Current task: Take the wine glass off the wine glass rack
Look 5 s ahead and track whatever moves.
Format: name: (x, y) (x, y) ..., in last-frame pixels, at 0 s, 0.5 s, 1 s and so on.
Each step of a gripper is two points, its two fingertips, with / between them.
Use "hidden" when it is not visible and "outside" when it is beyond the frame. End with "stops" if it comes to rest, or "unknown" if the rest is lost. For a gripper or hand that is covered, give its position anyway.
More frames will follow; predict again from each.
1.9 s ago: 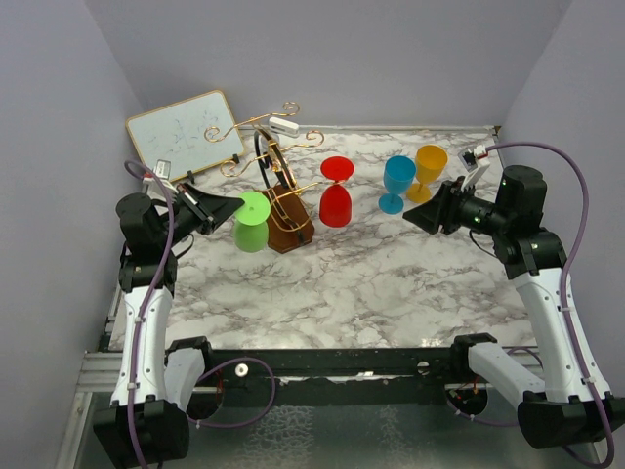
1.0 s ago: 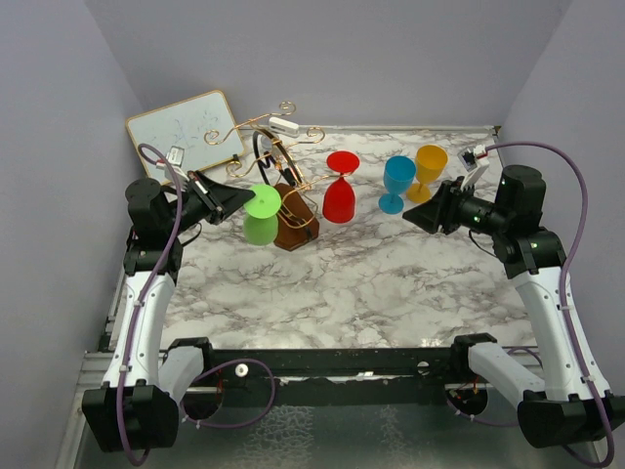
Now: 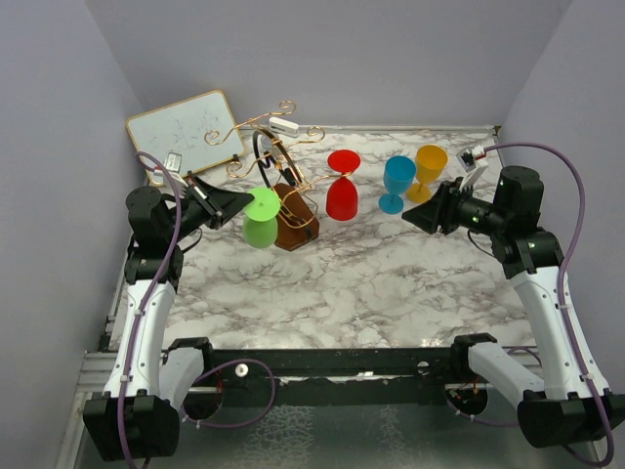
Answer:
green wine glass: (261, 223) (269, 225) (270, 217) (257, 205) (239, 183) (250, 160) (297, 174) (342, 235) (353, 252) stops
robot's left gripper: (253, 195)/(253, 195) (262, 197)/(262, 197) (265, 184)/(265, 184) (259, 179)/(259, 179) (235, 161)/(235, 161) (238, 146)/(238, 146) (267, 183)/(267, 183) (292, 282)/(292, 282) (300, 288)/(300, 288) (304, 285)/(304, 285) (315, 270)/(292, 307)
robot's right gripper: (404, 214)/(413, 211) (404, 214)/(413, 212) (403, 215)/(412, 212) (403, 214)/(412, 211) (402, 210)/(410, 207) (400, 208)/(407, 205) (395, 211)/(397, 203) (401, 217)/(393, 201) (399, 251)/(382, 224) (391, 259)/(378, 241) (388, 260)/(386, 257)

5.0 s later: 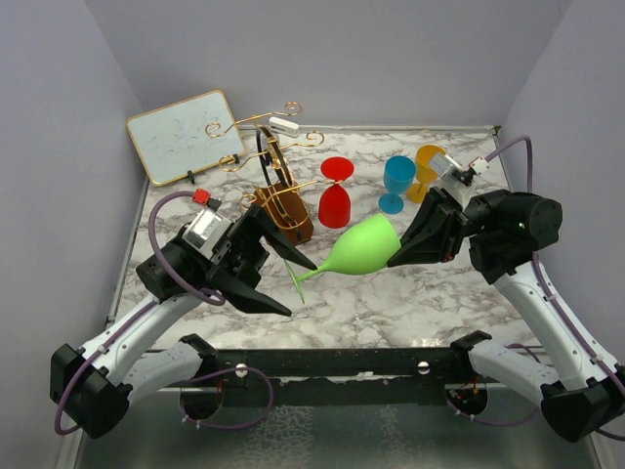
green wine glass: (356, 251) (365, 214) (424, 207) (421, 210) (418, 212) (414, 215) stops
robot's left gripper: (315, 269)/(291, 310) (298, 231)/(292, 282) (314, 185)/(324, 193) (306, 167)/(324, 172) (308, 151)/(330, 151) (305, 153)/(325, 149) (309, 163)/(328, 158) (315, 163)/(332, 157) (318, 164)/(334, 158) (322, 165)/(336, 159) (324, 164)/(335, 159)
robot's right gripper: (388, 260)/(386, 257) (387, 215)/(387, 213) (422, 210)/(425, 210) (414, 213)/(416, 213) (407, 209)/(409, 209) (402, 205)/(409, 204) (412, 186)/(420, 185) (417, 188)/(425, 188) (419, 185)/(426, 185) stops

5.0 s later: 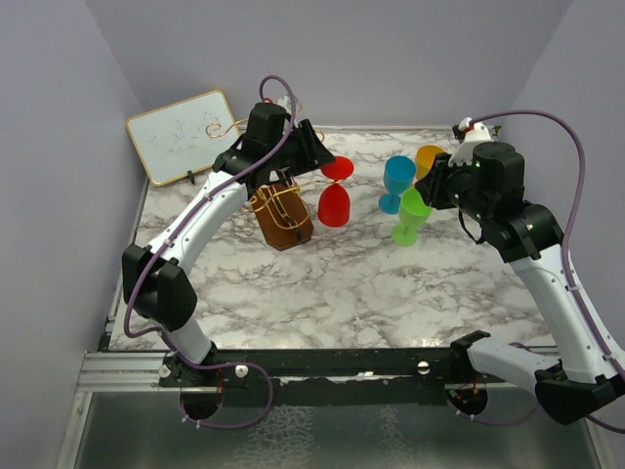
red wine glass: (335, 196) (335, 196) (327, 191) (325, 190) (328, 187) (330, 186) (336, 191) (330, 191) (313, 174) (327, 165) (356, 148)
robot's left gripper: (324, 164)/(335, 159) (329, 164)/(333, 163) (329, 158)/(330, 158) (334, 164)/(334, 164) (333, 160)/(333, 160) (334, 159)/(334, 159) (340, 163)/(340, 163) (334, 163)/(334, 163) (320, 150)/(320, 150) (333, 138)/(333, 138) (348, 125)/(348, 125)

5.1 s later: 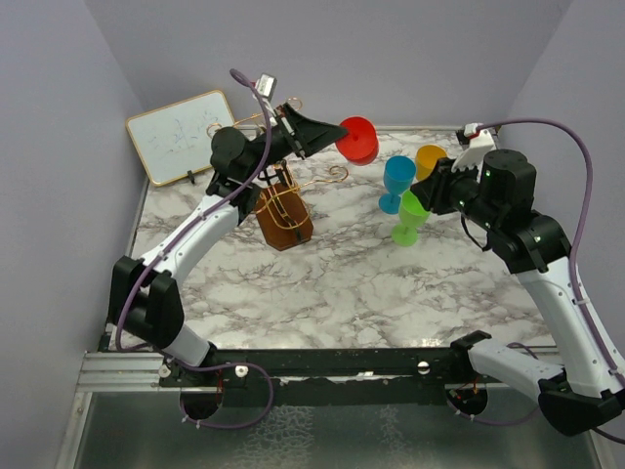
red wine glass: (360, 146) (326, 191) (290, 261) (295, 258) (296, 256) (301, 259) (297, 248) (363, 196) (500, 141) (485, 190) (458, 203)
robot's left gripper: (346, 127)/(346, 127) (292, 224)/(292, 224) (249, 328)/(249, 328) (255, 322)/(255, 322) (257, 320)/(257, 320) (258, 322)/(258, 322) (260, 265)/(257, 320) (255, 202)/(271, 231) (237, 195)/(258, 202) (203, 206)/(226, 203) (197, 225)/(221, 221)
robot's right gripper: (412, 187)/(419, 185) (375, 209)/(380, 199) (385, 247)/(368, 218) (365, 235)/(343, 208) (341, 255)/(318, 233) (333, 264)/(329, 261) (330, 266)/(326, 264) (326, 114)/(328, 113) (506, 134)/(509, 135) (466, 192)/(468, 193) (444, 195)/(446, 196)

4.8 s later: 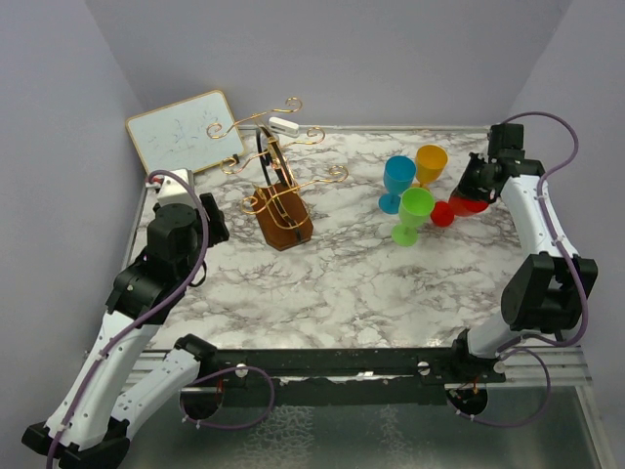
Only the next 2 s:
red wine glass: (463, 203) (448, 203) (435, 198) stops
robot's left gripper: (198, 217)/(222, 213) (197, 232)/(220, 228) (198, 241)/(221, 237) stops
robot's right gripper: (453, 194)/(455, 195) (435, 197)/(437, 198) (437, 183)/(449, 187) (427, 180)/(449, 180) (420, 185)/(450, 184)

